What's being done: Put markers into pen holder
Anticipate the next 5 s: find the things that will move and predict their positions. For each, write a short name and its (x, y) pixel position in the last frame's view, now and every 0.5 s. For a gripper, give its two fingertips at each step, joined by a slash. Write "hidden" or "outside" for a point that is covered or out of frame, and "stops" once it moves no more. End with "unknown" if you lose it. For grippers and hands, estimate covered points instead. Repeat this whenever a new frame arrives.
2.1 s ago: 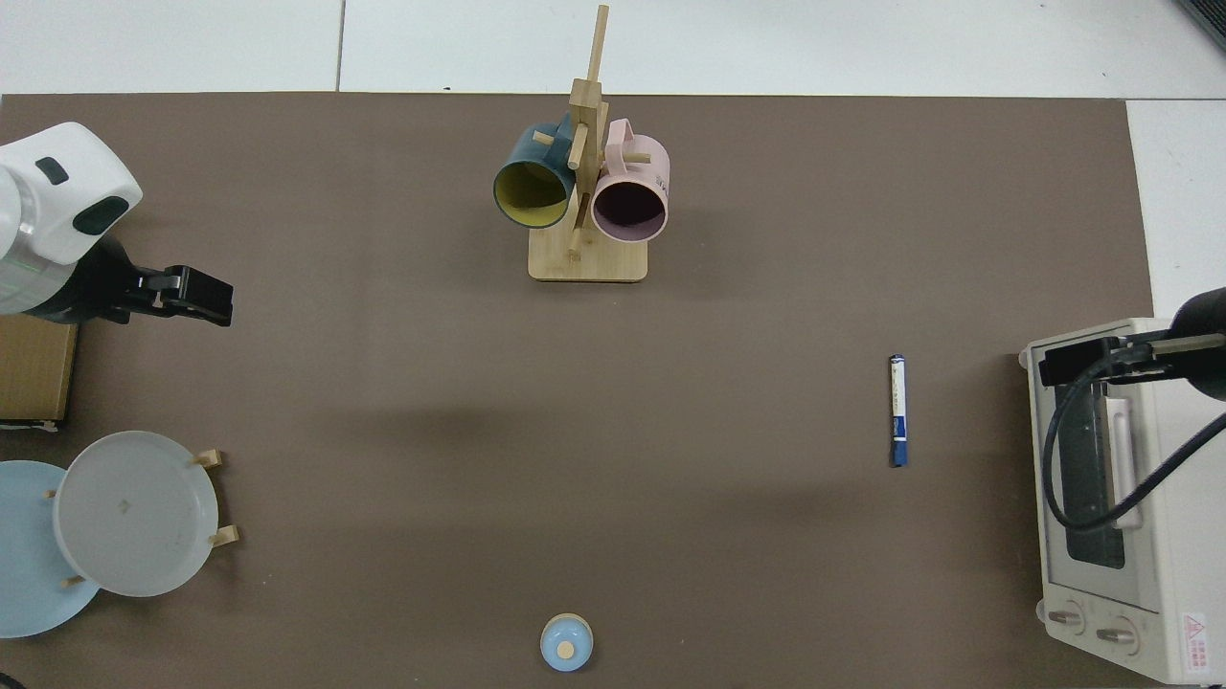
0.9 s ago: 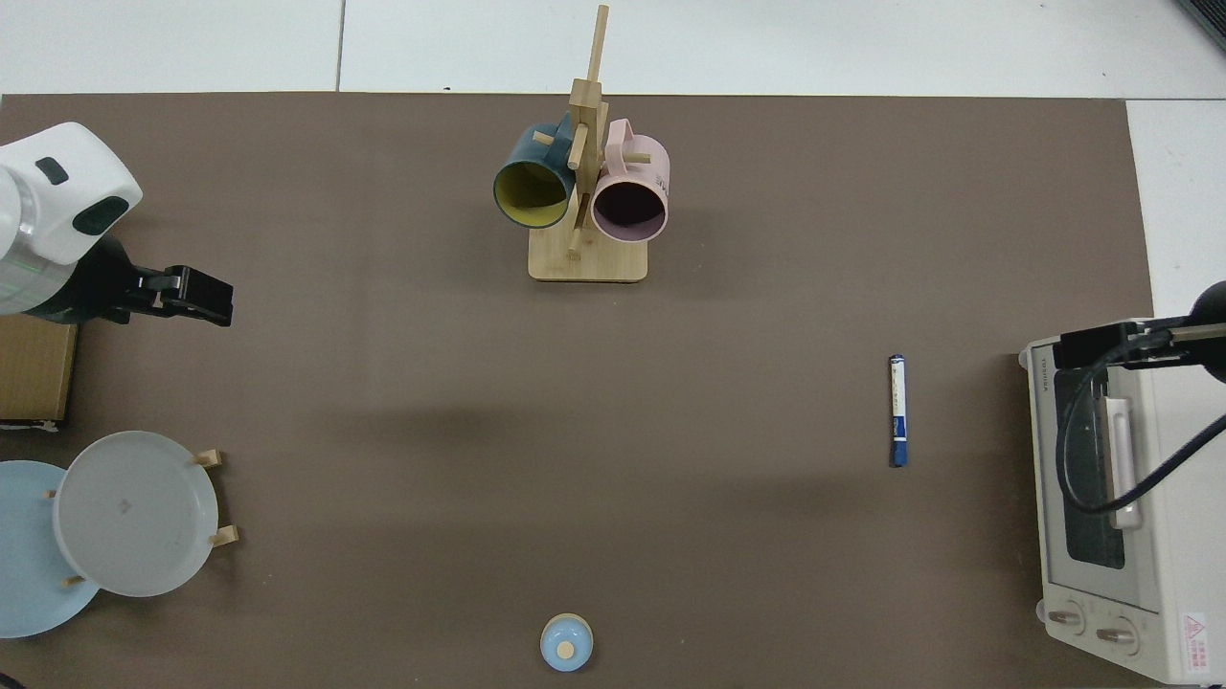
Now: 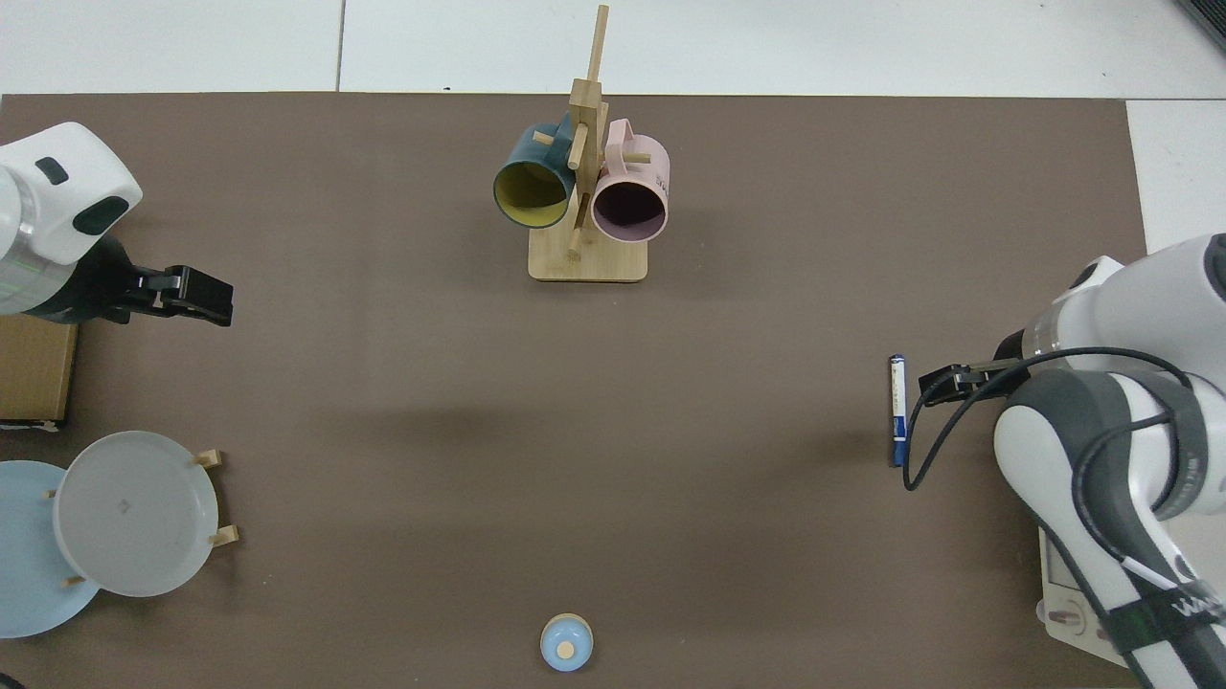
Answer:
blue and white marker: (898, 410) (898, 410) (898, 410) (898, 410) (898, 410) (894, 414) (853, 403) (767, 357) (685, 300) (538, 300) (464, 339)
robot's left gripper: (225, 316)/(130, 315) (225, 316)/(130, 315) (225, 316)/(130, 315) (225, 316)/(130, 315) (225, 316)/(130, 315) (225, 316)/(130, 315) (225, 316)/(130, 315) (230, 330)/(140, 312) (260, 353)/(188, 299) (291, 352)/(259, 261) (336, 325)/(342, 220)
robot's right gripper: (991, 386)/(918, 392) (971, 376)/(900, 381) (950, 380)/(882, 381) (937, 408)/(870, 400) (932, 409)/(868, 402) (904, 404)/(889, 402) (851, 427)/(837, 418) (773, 374)/(766, 357) (646, 303)/(646, 282) (520, 316)/(523, 293) (476, 352)/(477, 329)

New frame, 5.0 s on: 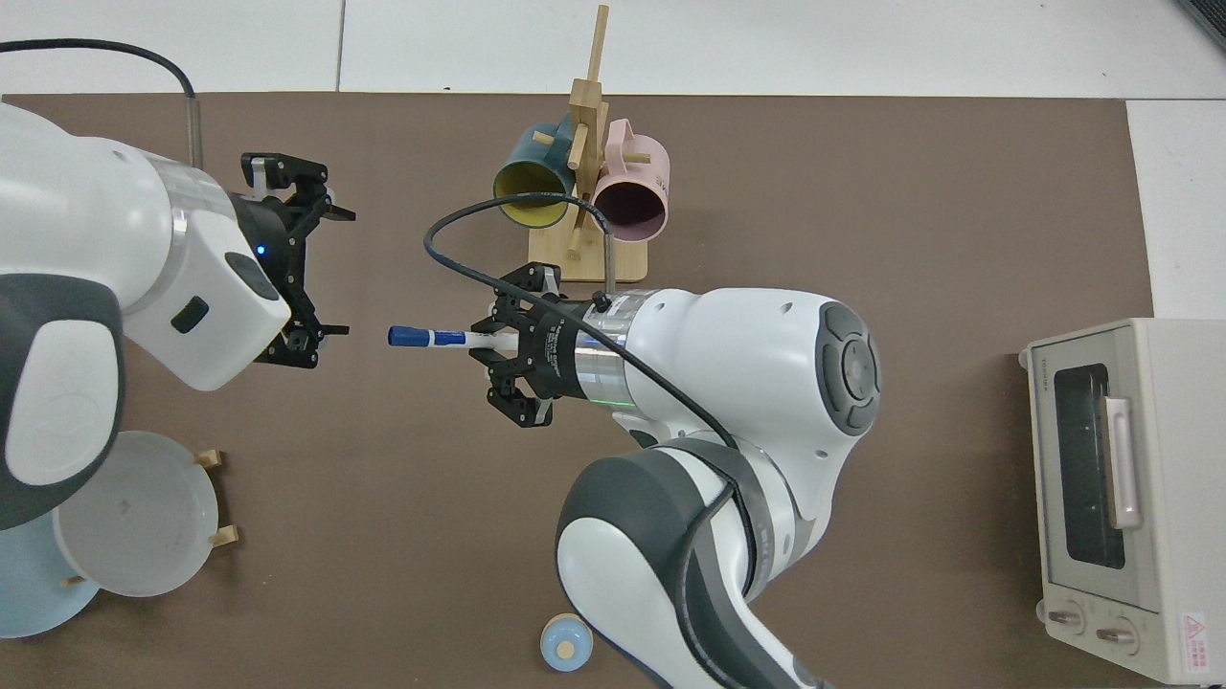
blue and white marker: (464, 339) (467, 368) (470, 366) (474, 358) (473, 356) (467, 358) (405, 345) (253, 332) (50, 339) hidden hidden
robot's left gripper: (337, 325)/(342, 220) (386, 371)/(397, 274) (385, 408)/(385, 311) (426, 403)/(424, 332) (433, 376)/(432, 356) (429, 375)/(427, 356) (313, 358)/(310, 340) (95, 360)/(89, 343) outside outside outside
robot's right gripper: (476, 352)/(477, 329) (480, 380)/(477, 358) (487, 372)/(486, 350) (486, 372)/(485, 350) (486, 373)/(485, 350) (500, 394)/(492, 330) (705, 422)/(638, 369) (920, 350)/(835, 336) (1055, 325)/(959, 319) (1189, 356)/(1075, 367) (1186, 359)/(1074, 375)

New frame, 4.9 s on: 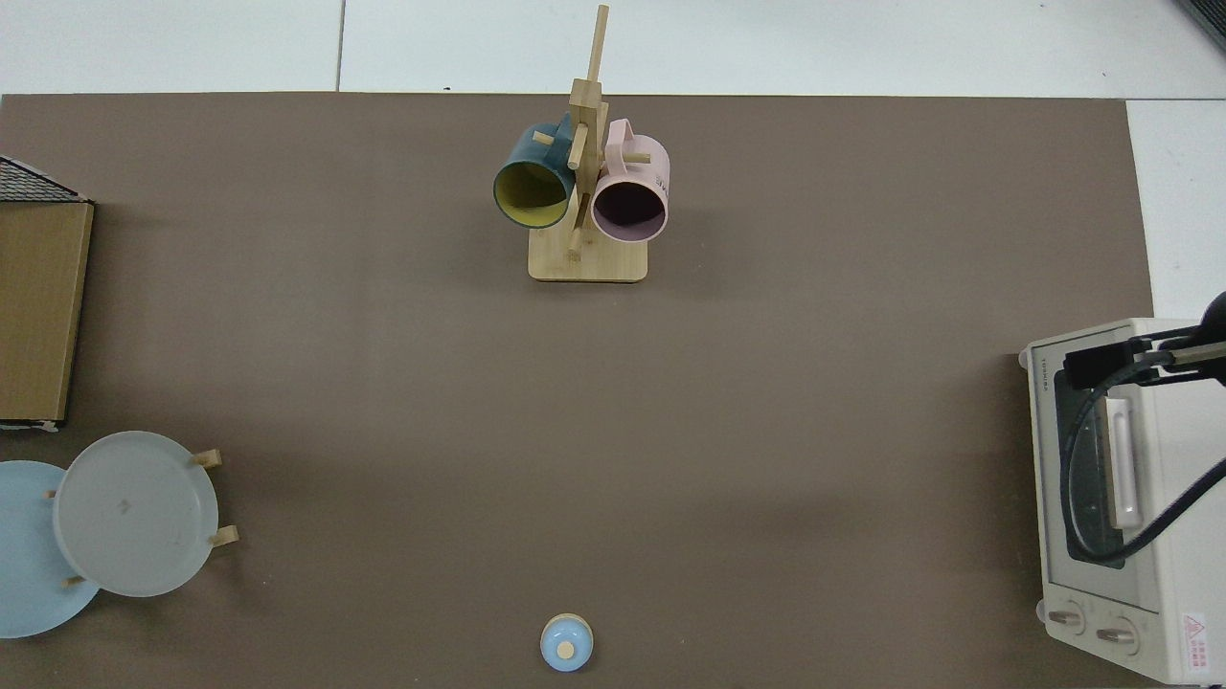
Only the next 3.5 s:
robot's left gripper: outside outside outside outside (220, 326)/(146, 272) (249, 320)/(164, 291) (205, 344)/(108, 320) (172, 367)/(74, 352)

